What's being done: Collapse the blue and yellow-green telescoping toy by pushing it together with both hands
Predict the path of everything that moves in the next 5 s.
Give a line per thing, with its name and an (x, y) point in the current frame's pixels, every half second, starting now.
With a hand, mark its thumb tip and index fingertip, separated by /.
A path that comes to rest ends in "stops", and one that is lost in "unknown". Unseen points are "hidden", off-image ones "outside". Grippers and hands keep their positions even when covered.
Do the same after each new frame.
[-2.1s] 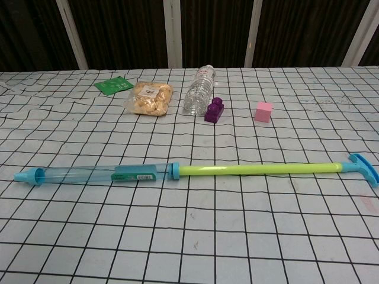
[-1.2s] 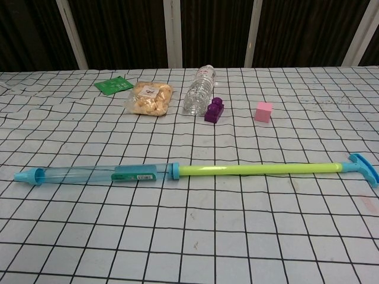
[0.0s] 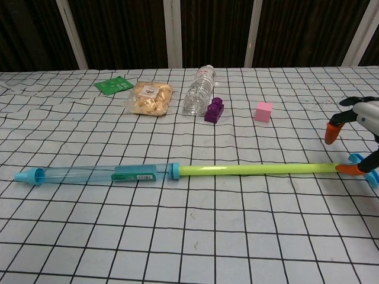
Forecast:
blue and yellow-green telescoping toy: (197, 171) (197, 171) (197, 171) (197, 171) (198, 170) (200, 170) (200, 168) (205, 158) (213, 149) stops
right robot hand: (336, 168)/(329, 143) (329, 177)/(322, 154) (332, 171)/(328, 154) (334, 169)/(331, 156) (338, 169)/(334, 159) (339, 171)/(337, 162) (344, 167)/(342, 158) (350, 162)/(347, 153) (352, 162)/(350, 153) stops

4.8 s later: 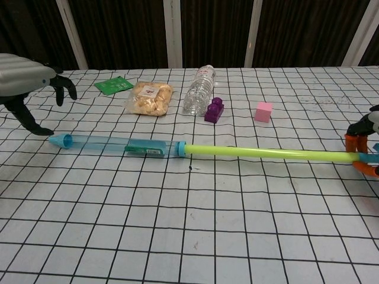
blue and yellow-green telescoping toy: (214, 150) (215, 150) (216, 150) (217, 145) (216, 140) (217, 138) (219, 140) (214, 144) (209, 146) (208, 150) (206, 172)
left robot hand: (52, 133)/(60, 105) (74, 146)/(75, 123) (78, 147)/(74, 132) (79, 143)/(73, 130) (79, 138)/(73, 125) (90, 139)/(83, 126) (108, 144)/(100, 131) (116, 146)/(108, 132) (118, 147)/(110, 133) (116, 151)/(109, 137) (109, 166)/(125, 131)
right robot hand: (354, 163)/(351, 154) (355, 163)/(352, 154) (356, 162)/(353, 153) (356, 161)/(354, 152) (350, 155)/(348, 146) (341, 149)/(339, 140) (327, 150)/(325, 139) (305, 155)/(303, 144) (292, 157)/(290, 147) (291, 161)/(288, 150) (297, 167)/(279, 130)

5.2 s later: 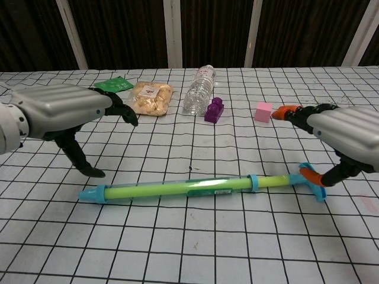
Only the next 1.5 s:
left robot hand: (104, 175)/(136, 125) (59, 167)/(92, 105) (4, 157)/(39, 80) outside
right robot hand: (301, 170)/(273, 116) (343, 165)/(317, 114) (378, 154)/(356, 101) outside

